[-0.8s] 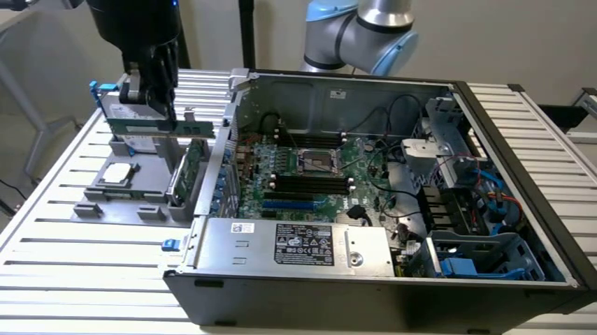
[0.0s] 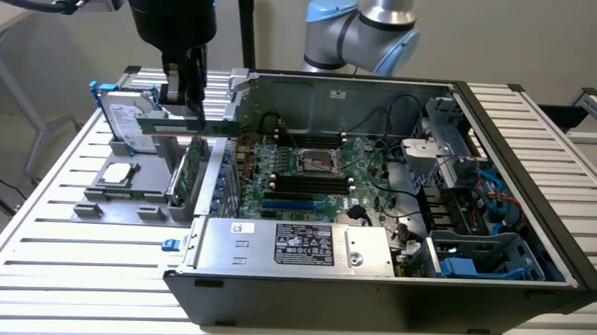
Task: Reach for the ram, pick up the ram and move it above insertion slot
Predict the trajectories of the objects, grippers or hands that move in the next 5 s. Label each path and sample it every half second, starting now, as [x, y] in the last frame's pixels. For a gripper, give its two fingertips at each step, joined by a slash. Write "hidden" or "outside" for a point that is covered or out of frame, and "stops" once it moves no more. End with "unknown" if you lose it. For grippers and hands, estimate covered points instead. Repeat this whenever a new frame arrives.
green RAM stick: [188, 128] [207, 127] [226, 127] [244, 127] [261, 128] [275, 130] [287, 133] [300, 133] [308, 132] [310, 130] [311, 128]
gripper: [200, 128]/[200, 129] [218, 127]/[218, 129] [235, 127]/[235, 129] [252, 127]/[252, 129] [269, 128]/[269, 130] [284, 130]/[284, 132] [298, 134]/[298, 136] [313, 135]/[313, 137] [319, 132]/[320, 134] stops

